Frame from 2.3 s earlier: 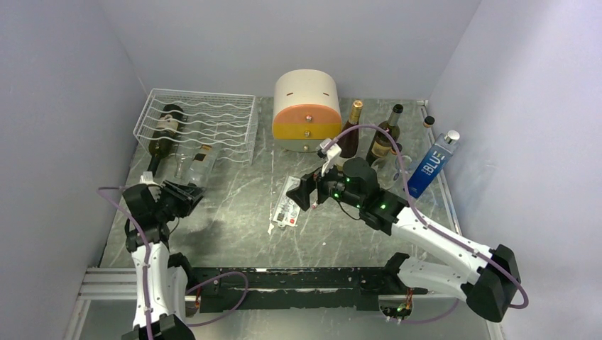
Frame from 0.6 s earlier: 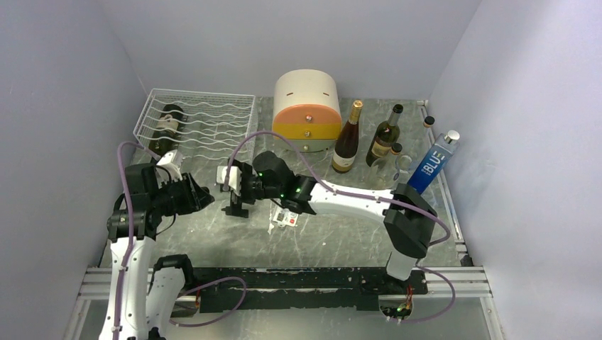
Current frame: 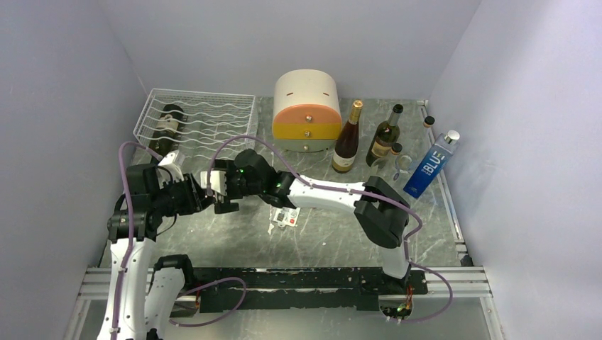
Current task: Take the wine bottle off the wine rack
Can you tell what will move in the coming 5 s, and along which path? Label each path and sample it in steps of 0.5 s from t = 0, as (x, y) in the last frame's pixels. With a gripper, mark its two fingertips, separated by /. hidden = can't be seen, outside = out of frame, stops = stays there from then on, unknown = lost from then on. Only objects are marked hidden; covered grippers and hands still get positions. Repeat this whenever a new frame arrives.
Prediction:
clear labelled bottle with dark cap: (212, 192) (213, 192) (238, 182) (269, 173) (314, 177) (343, 177) (349, 174) stops
robot's left gripper: (208, 199)/(215, 198) (207, 198)/(216, 197) (168, 169)/(197, 166) (173, 178)/(199, 170) (181, 183)/(204, 174) (180, 182)/(203, 173) (180, 182)/(203, 173) (181, 182)/(203, 173) (181, 182)/(203, 174) stops
robot's right gripper: (214, 203)/(212, 173) (216, 201)/(216, 178) (216, 197)/(219, 175) (242, 170)/(254, 149) (305, 164)/(326, 154) (334, 165)/(355, 163) (340, 160)/(362, 160) (341, 160)/(362, 161) (340, 148)/(370, 150) (337, 147)/(367, 139) (309, 178)/(329, 158)

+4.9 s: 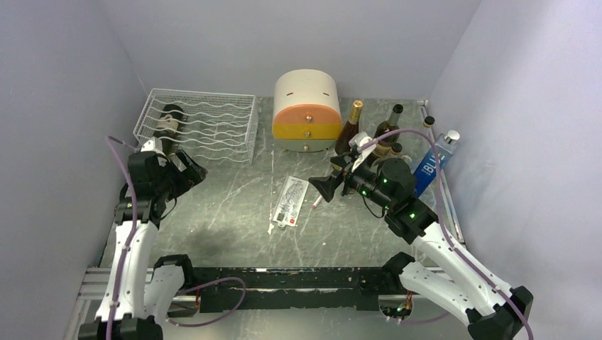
clear empty glass bottle: (185, 149) (185, 149) (185, 149) (185, 149) (185, 149) (185, 149) (184, 154) (182, 160) (179, 167) (186, 171) (197, 177)
robot's left gripper: (184, 184)/(205, 171) (185, 192)/(191, 172) (180, 187)/(184, 168) (181, 182)/(183, 167) (180, 174)/(183, 163) (185, 173)/(186, 167) (179, 173)/(181, 167) (180, 187)/(182, 181) (172, 192)/(174, 185) (179, 190)/(184, 184) (188, 189)/(195, 186)
robot's right gripper: (310, 177)/(330, 158) (313, 182)/(332, 160) (312, 184)/(331, 161) (312, 183)/(331, 160) (311, 182)/(330, 161) (311, 182)/(330, 162) (311, 182)/(331, 162) (304, 181)/(322, 161) (294, 181)/(311, 162) (258, 197)/(274, 174) (225, 199)/(241, 176)

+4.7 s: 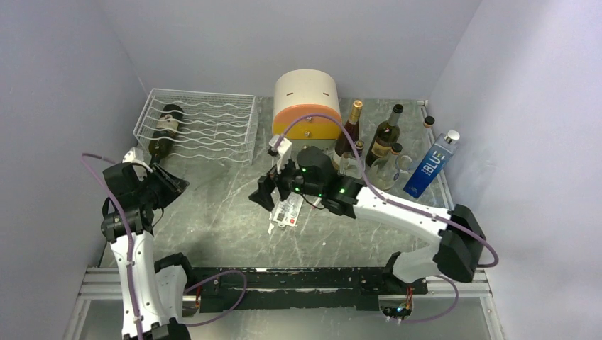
clear empty glass bottle: (190, 172) (200, 180) (206, 186) (210, 189) (223, 187) (241, 183) (283, 192) (326, 202) (336, 200) (342, 200) (347, 199)
robot's left gripper: (181, 187)/(187, 182) (193, 189)/(200, 187) (201, 192)/(209, 191) (202, 192)/(209, 192) (189, 176)/(210, 175) (161, 150)/(191, 148) (180, 172)/(205, 167) (186, 172)/(210, 167) stops
robot's right gripper: (249, 197)/(266, 175) (221, 204)/(234, 178) (217, 206)/(219, 175) (216, 207)/(214, 182) (212, 200)/(212, 182) (222, 184)/(229, 166) (271, 183)/(283, 167) (320, 180)/(337, 175) (340, 179)/(358, 179) (351, 175)/(369, 179) (350, 178)/(367, 181)

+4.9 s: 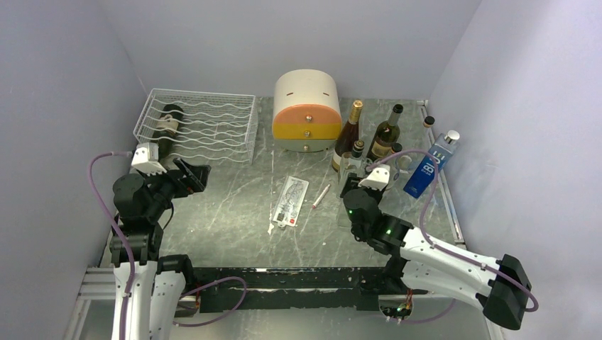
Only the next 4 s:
robot's left gripper: (185, 170)/(209, 166) (185, 170)/(209, 166) (185, 169)/(209, 166) (186, 168)/(210, 166) (186, 168)/(210, 166) (186, 169)/(210, 167) (186, 169)/(210, 167) (182, 165)/(206, 162) (136, 100)/(171, 99)
robot's right gripper: (351, 177)/(369, 180) (347, 184)/(365, 187) (350, 176)/(368, 176) (350, 177)/(367, 177) (347, 179)/(364, 179) (342, 182)/(363, 181) (338, 181)/(367, 180) (346, 156)/(378, 156) (371, 112)/(410, 111)

